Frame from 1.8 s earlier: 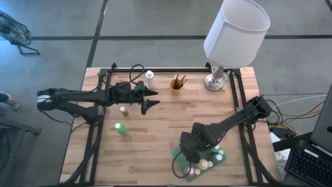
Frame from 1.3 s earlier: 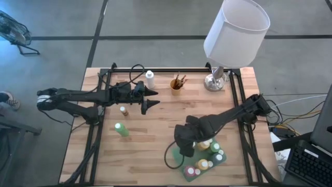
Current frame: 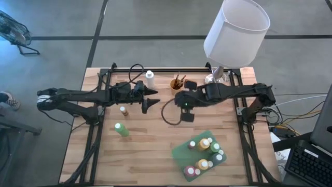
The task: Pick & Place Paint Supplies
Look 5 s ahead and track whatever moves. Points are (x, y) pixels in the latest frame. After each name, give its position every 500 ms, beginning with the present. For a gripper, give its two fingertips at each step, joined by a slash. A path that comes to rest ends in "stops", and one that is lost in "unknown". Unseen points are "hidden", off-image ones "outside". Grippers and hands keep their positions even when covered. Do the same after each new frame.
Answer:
robot's left gripper: (158, 92)/(160, 99) (155, 85)/(159, 92) (143, 67)/(148, 74) (145, 69)/(148, 76) (142, 69)/(145, 76) (143, 71)/(145, 78) (144, 72)/(147, 79) (147, 69)/(150, 76) (149, 70)/(152, 77) stops
robot's right gripper: (180, 103)/(180, 102) (181, 92)/(181, 92) (182, 89)/(182, 89) (183, 86)/(183, 86) (184, 86)/(184, 86) (184, 86)/(184, 86) (185, 88)/(185, 88) stops

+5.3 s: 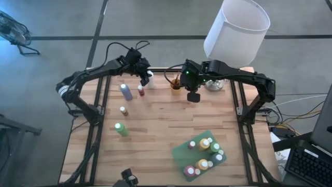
large white paint bottle: (150, 79) (151, 74) (152, 82) (156, 90) (160, 94) (166, 92) (172, 89) (176, 88) stops
robot's left gripper: (150, 72)/(151, 75) (149, 66)/(151, 69) (150, 73)/(151, 76) (153, 81)/(155, 85) (157, 85)/(159, 90) (163, 83)/(165, 88) (170, 81)/(172, 86) (175, 80)/(176, 85) (175, 78)/(176, 84) (175, 81)/(177, 86) (175, 81)/(177, 86)
robot's right gripper: (185, 89)/(185, 89) (183, 86)/(183, 86) (185, 90)/(185, 90) (186, 97)/(186, 97) (183, 103)/(185, 99) (178, 100)/(183, 89) (176, 101)/(181, 89) (172, 99)/(177, 86) (172, 96)/(178, 84) (170, 92)/(176, 79) (170, 92)/(174, 81)

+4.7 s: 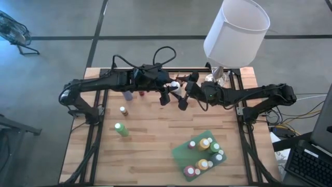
large white paint bottle: (176, 89) (176, 89) (176, 89) (177, 89) (180, 89) (182, 96) (181, 97) (180, 97) (180, 97) (181, 97) (179, 99)
robot's left gripper: (175, 81)/(177, 86) (175, 81)/(177, 86) (175, 81)/(177, 86) (175, 81)/(177, 87) (161, 75)/(164, 84) (167, 89)/(168, 99) (176, 92)/(177, 104) (183, 95)/(183, 107) (184, 96)/(183, 107) (184, 97)/(184, 106) (182, 99)/(181, 107)
robot's right gripper: (170, 91)/(176, 78) (170, 91)/(173, 83) (170, 90)/(173, 83) (170, 90)/(173, 83) (176, 88)/(178, 81) (177, 99)/(177, 91) (176, 99)/(176, 92) (176, 99)/(176, 92) (176, 99)/(176, 91) (176, 99)/(176, 91) (178, 102)/(177, 91)

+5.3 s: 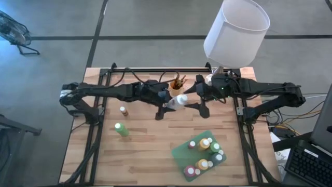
large white paint bottle: (176, 102) (174, 103) (173, 103) (173, 103) (173, 103) (173, 103) (172, 105) (178, 107) (186, 130) (195, 142) (198, 148)
robot's left gripper: (176, 102)/(175, 110) (171, 103)/(170, 110) (169, 103)/(169, 111) (169, 104)/(168, 111) (168, 104)/(168, 111) (168, 104)/(168, 111) (168, 103)/(168, 112) (162, 93)/(162, 106) (159, 89)/(161, 102) stops
robot's right gripper: (184, 106)/(183, 94) (184, 107)/(184, 95) (183, 105)/(182, 95) (180, 104)/(179, 97) (179, 103)/(179, 98) (179, 103)/(179, 99) (179, 103)/(179, 99) (185, 104)/(184, 99) (195, 129)/(194, 124) (199, 144)/(198, 140) (201, 151)/(201, 146)

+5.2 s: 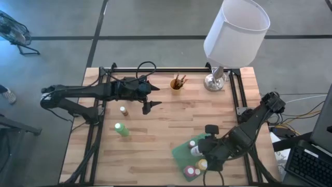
robot's left gripper: (159, 89)/(161, 102) (159, 89)/(161, 102) (159, 89)/(161, 102) (159, 89)/(161, 102) (159, 89)/(161, 102) (159, 90)/(162, 102) (151, 91)/(154, 103) (133, 88)/(138, 100) (118, 95)/(125, 106) (114, 101)/(123, 110) (116, 102)/(125, 110)
robot's right gripper: (203, 151)/(203, 147) (205, 152)/(205, 148) (207, 153)/(207, 149) (207, 156)/(207, 151) (208, 157)/(207, 151) (208, 160)/(208, 150) (200, 154)/(200, 144) (185, 128)/(185, 117) (178, 114)/(177, 106) (176, 114)/(175, 107) (175, 115)/(173, 106)

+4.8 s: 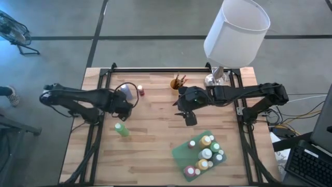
small brown paint bottle: hidden hidden hidden hidden hidden hidden hidden hidden (139, 110) (157, 113) (163, 114)
robot's left gripper: (113, 102)/(122, 110) (115, 102)/(124, 109) (116, 104)/(125, 112) (118, 106)/(126, 113) (120, 107)/(126, 112) (121, 107)/(126, 112) (122, 108)/(125, 111) (122, 109)/(125, 112) (137, 104)/(139, 107) (154, 109)/(154, 114) (159, 109)/(159, 114)
robot's right gripper: (175, 114)/(173, 106) (175, 116)/(173, 107) (176, 116)/(173, 107) (175, 115)/(174, 108) (175, 115)/(174, 109) (176, 114)/(175, 109) (176, 114)/(175, 110) (176, 114)/(175, 111) (178, 126)/(178, 124) (176, 130)/(175, 127) (173, 123)/(172, 114)

